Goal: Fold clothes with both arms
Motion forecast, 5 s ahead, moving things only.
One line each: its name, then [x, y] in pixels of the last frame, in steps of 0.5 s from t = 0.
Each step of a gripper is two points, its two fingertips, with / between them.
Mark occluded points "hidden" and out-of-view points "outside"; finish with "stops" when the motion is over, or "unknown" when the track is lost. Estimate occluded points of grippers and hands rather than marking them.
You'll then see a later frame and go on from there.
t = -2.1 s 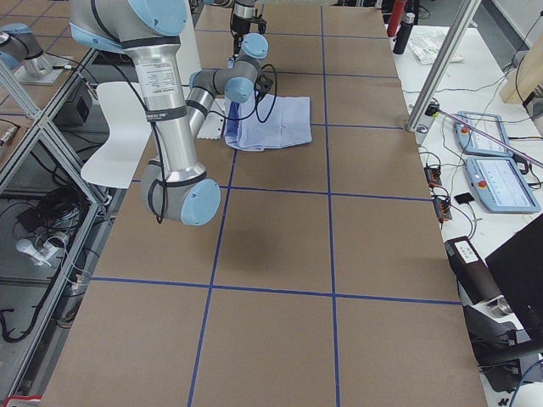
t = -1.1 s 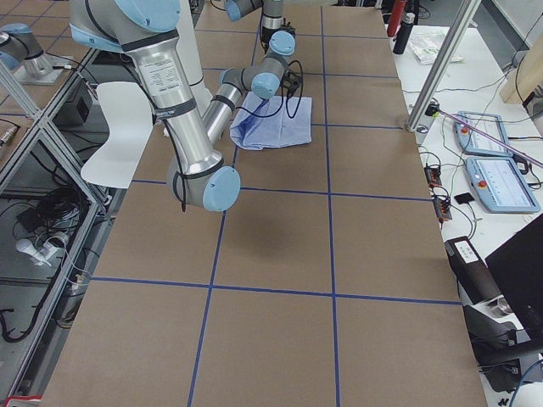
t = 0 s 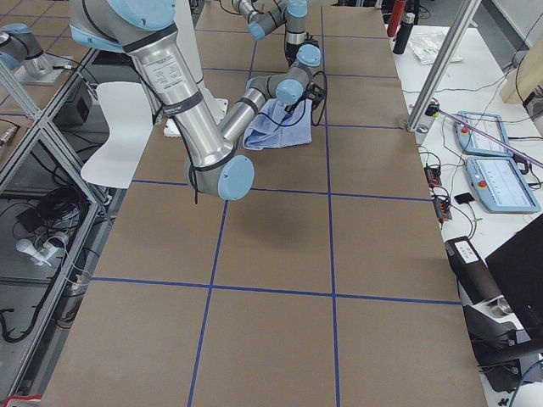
robot's left gripper: [292, 85]/[293, 85] [299, 87]/[299, 87] [300, 88]/[300, 88] [300, 88]/[300, 88] [301, 84]/[304, 88] [310, 69]/[316, 77] [314, 57]/[319, 66] [315, 52]/[320, 61] [317, 51]/[322, 60] [317, 51]/[322, 60] [320, 47]/[325, 56]
robot's right gripper: [291, 114]/[291, 114] [295, 120]/[295, 121] [296, 124]/[296, 124] [297, 124]/[296, 124] [302, 120]/[297, 127] [302, 103]/[292, 118] [280, 103]/[276, 118] [282, 109]/[282, 122] [294, 108]/[295, 121] [313, 105]/[315, 118] [322, 100]/[324, 113]

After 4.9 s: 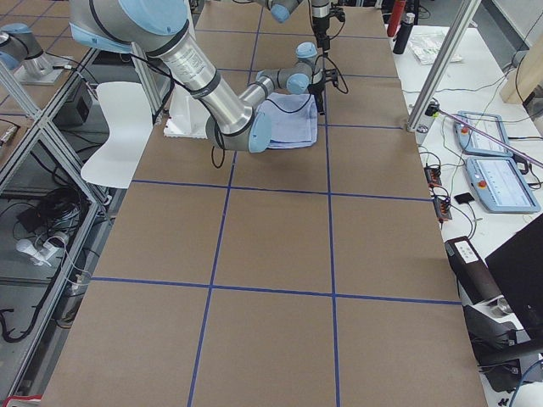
robot's left gripper: [319, 48]/[325, 57] [323, 38]/[326, 48] [326, 12]/[325, 21] outside outside outside outside outside outside stops
robot's right gripper: [321, 101]/[322, 114] [329, 100]/[331, 114] [339, 116]/[343, 131] [348, 152]/[354, 172] [337, 203]/[343, 227] [321, 224]/[325, 250] [307, 245]/[309, 271] [302, 252]/[300, 279] [293, 252]/[287, 281] [286, 260]/[282, 290] [286, 260]/[282, 290]

